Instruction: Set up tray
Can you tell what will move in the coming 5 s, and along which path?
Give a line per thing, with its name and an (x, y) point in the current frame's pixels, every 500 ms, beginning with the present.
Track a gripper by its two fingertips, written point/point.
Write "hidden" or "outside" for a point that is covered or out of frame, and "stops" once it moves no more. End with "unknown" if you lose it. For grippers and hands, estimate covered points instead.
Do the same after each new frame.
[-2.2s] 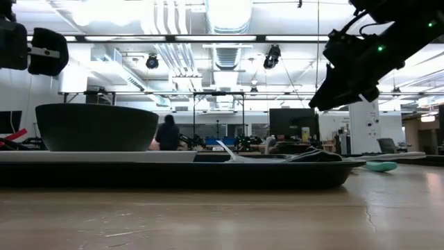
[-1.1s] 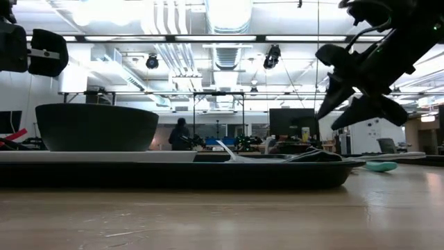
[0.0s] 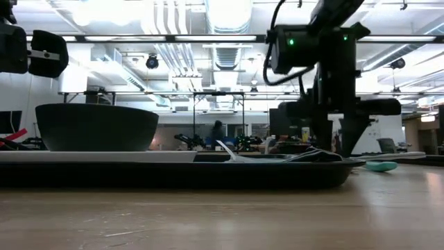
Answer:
metal fork: (345, 159) (344, 159) (340, 155) (323, 135) (318, 123) (310, 119) (300, 127) (292, 136) (283, 144) (277, 155) (274, 160)
robot's right gripper: (311, 174)/(326, 175) (321, 183)/(334, 184) (328, 190)/(330, 190) (314, 154)/(315, 154) (311, 142)/(312, 143) (302, 131)/(303, 131) (287, 143)/(288, 144) (270, 152)/(272, 153) (263, 158)/(265, 159) (255, 171)/(258, 172) (251, 182)/(254, 183)

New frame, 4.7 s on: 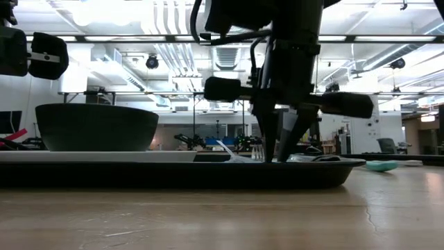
robot's right gripper: (252, 175)/(255, 176) (251, 181)/(254, 182) (252, 178)/(255, 179) (253, 178)/(256, 179) (246, 177)/(260, 180) (248, 170)/(266, 173) (270, 130)/(284, 133) (291, 129)/(304, 129) (320, 134)/(330, 133) (345, 140)/(351, 140) (348, 157)/(351, 157)

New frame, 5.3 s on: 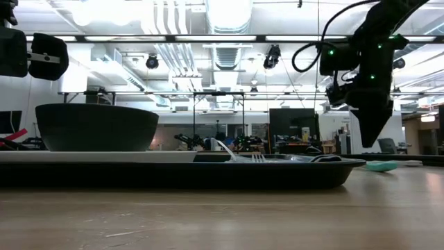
green-handled spoon: (368, 165) (368, 165) (368, 165) (368, 165) (368, 165) (368, 165) (369, 164) (366, 158) (355, 141) (349, 128) (353, 129)
gray-handled knife: (379, 163) (379, 163) (379, 163) (379, 163) (379, 163) (378, 163) (375, 163) (368, 159) (367, 150) (385, 151) (403, 164)
robot's right gripper: (353, 166)/(355, 166) (357, 174)/(359, 174) (350, 171)/(353, 172) (346, 170)/(354, 172) (342, 168)/(351, 171) (344, 184)/(355, 187) (343, 190)/(348, 190) (348, 185)/(350, 185) (339, 166)/(341, 166) (333, 147)/(335, 148) (335, 152)/(338, 153)

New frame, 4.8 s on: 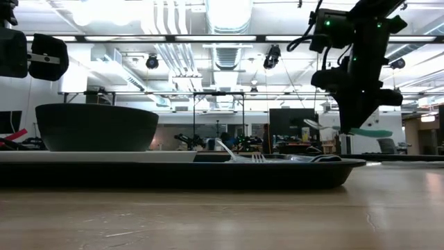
green-handled spoon: (350, 130) (359, 128) (321, 126) (284, 123) (262, 133) (252, 153) (248, 161) (248, 161) (238, 159) stops
robot's right gripper: (334, 151)/(337, 152) (339, 151)/(341, 152) (331, 153)/(334, 155) (269, 136)/(273, 138) (230, 155)/(235, 157) (227, 171)/(232, 173) (224, 176)/(233, 179) (218, 174)/(233, 178) (216, 163)/(228, 167) (229, 162)/(240, 165) (248, 140)/(258, 142)

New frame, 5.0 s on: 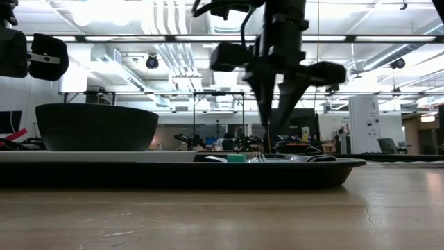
gray-handled knife: (405, 165) (405, 165) (405, 165) (405, 165) (405, 165) (405, 165) (404, 165) (404, 164) (390, 153) (354, 138) (317, 139)
robot's right gripper: (248, 140)/(258, 142) (284, 118)/(296, 119) (321, 136)/(333, 135) (364, 158)/(371, 156) (371, 175)/(376, 175) (382, 198)/(387, 197) (376, 191)/(376, 191) (375, 190)/(375, 190) (369, 184)/(370, 184) (340, 159)/(341, 159) (295, 156)/(295, 156)

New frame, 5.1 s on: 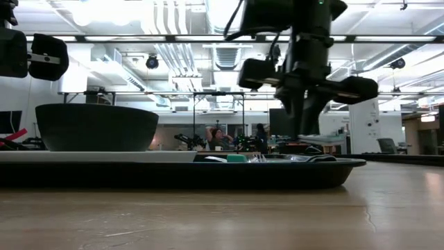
gray-handled knife: (309, 140) (300, 145) (302, 160) stops
robot's right gripper: (286, 156)/(287, 156) (276, 157)/(276, 157) (276, 179)/(277, 179) (274, 179)/(276, 179) (269, 178)/(281, 180) (264, 172)/(274, 174) (264, 159)/(273, 161) (239, 145)/(246, 147) (226, 131)/(228, 130) (217, 132)/(216, 130) (251, 85)/(248, 85)

